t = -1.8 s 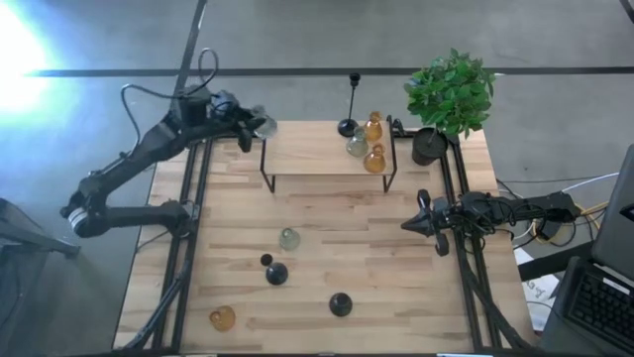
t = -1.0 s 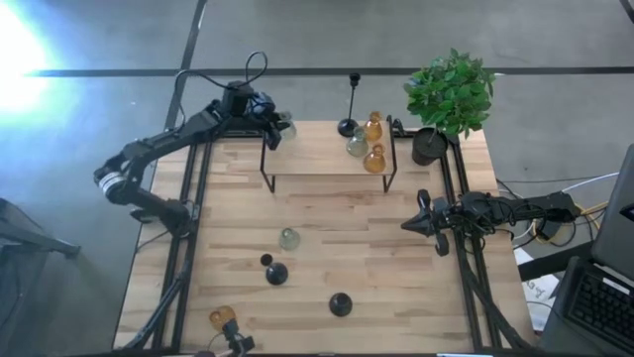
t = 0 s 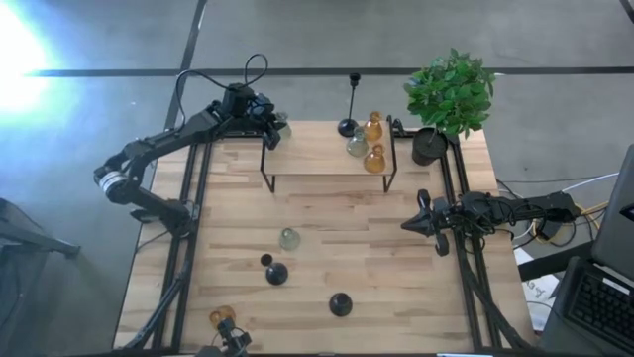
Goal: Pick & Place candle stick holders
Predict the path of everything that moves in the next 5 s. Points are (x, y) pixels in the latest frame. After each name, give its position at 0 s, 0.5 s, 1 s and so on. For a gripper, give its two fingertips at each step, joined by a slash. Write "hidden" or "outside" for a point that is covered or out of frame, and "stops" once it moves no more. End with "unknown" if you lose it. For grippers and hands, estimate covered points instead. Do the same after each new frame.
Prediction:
robot's left gripper: (281, 119)/(284, 124) (281, 120)/(284, 125) (278, 119)/(284, 127) (275, 118)/(282, 129) (266, 119)/(274, 131) (240, 130)/(247, 142) (214, 191)/(214, 205) (207, 224)/(202, 238) (210, 252)/(200, 265) (212, 291)/(196, 302) (219, 305)/(202, 315)

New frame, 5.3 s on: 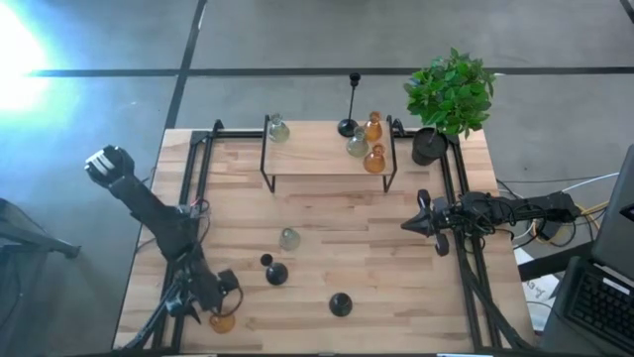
amber glass vase: (222, 320) (222, 323) (223, 323) (222, 310) (229, 265) (247, 206) (279, 164) (301, 150) (301, 143) stops
robot's left gripper: (219, 318)/(202, 327) (228, 327)/(210, 335) (230, 335)/(217, 341) (231, 326)/(222, 331) (240, 268)/(234, 276) (252, 197)/(254, 206) (284, 149)/(288, 157) (307, 133)/(312, 140) (306, 128)/(312, 134) stops

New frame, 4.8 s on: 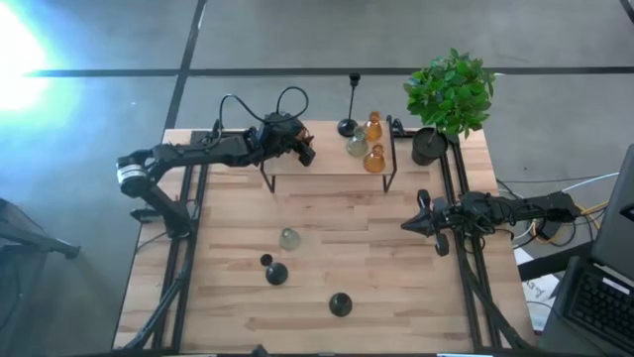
robot's left gripper: (304, 126)/(312, 133) (298, 116)/(306, 123) (276, 126)/(279, 137) (237, 188)/(235, 199) (243, 216)/(239, 225) (267, 226)/(265, 235) (277, 226)/(276, 236) (286, 231)/(283, 241) (296, 232)/(292, 242) (300, 237)/(296, 248) (303, 238)/(298, 249)

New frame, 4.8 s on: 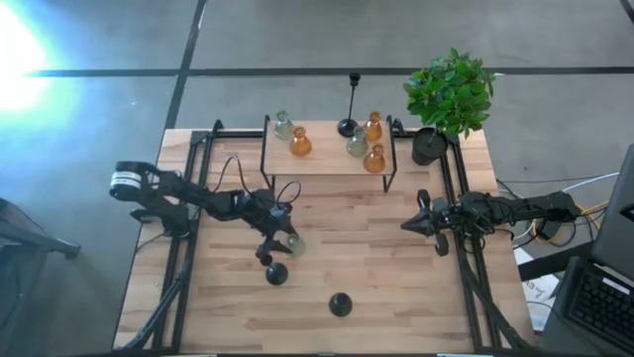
clear glass vase: (295, 245) (299, 241) (301, 227) (296, 178) (287, 160) (282, 159) (280, 158) stops
robot's left gripper: (302, 238)/(296, 251) (302, 239)/(299, 246) (313, 222)/(311, 230) (299, 159)/(302, 166) (289, 148)/(293, 153) (278, 145)/(283, 150) (278, 141)/(284, 146) stops

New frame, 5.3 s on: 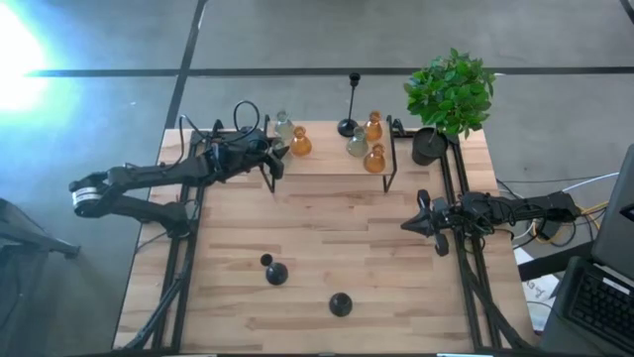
black candlestick holder: (274, 270) (274, 270) (274, 270) (274, 270) (274, 270) (274, 270) (274, 270) (274, 270) (274, 270) (279, 264) (292, 249)
robot's left gripper: (279, 137)/(287, 143) (276, 132)/(288, 143) (273, 120)/(283, 133) (255, 173)/(251, 190) (242, 220)/(234, 236) (251, 253)/(238, 268) (269, 259)/(257, 275) (278, 261)/(266, 276) (278, 262)/(273, 270) (278, 263)/(278, 263) (290, 240)/(290, 240)

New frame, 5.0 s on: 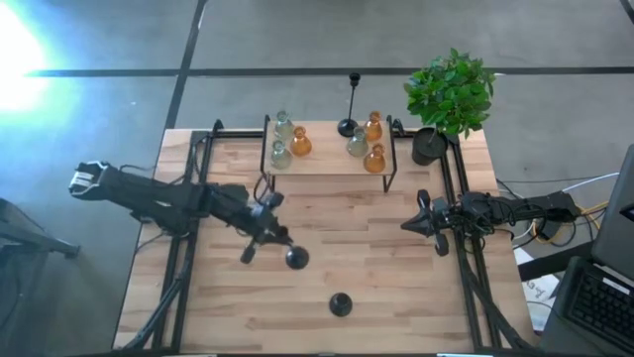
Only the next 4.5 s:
black candlestick holder: (292, 249) (305, 165) (314, 108) (314, 103) (314, 97) (313, 103) (313, 108) stops
robot's left gripper: (290, 240)/(290, 240) (295, 148)/(295, 148) (305, 93)/(305, 93) (315, 75)/(315, 75) (315, 80)/(315, 80) (314, 89)/(314, 89) (311, 93)/(311, 93) stops

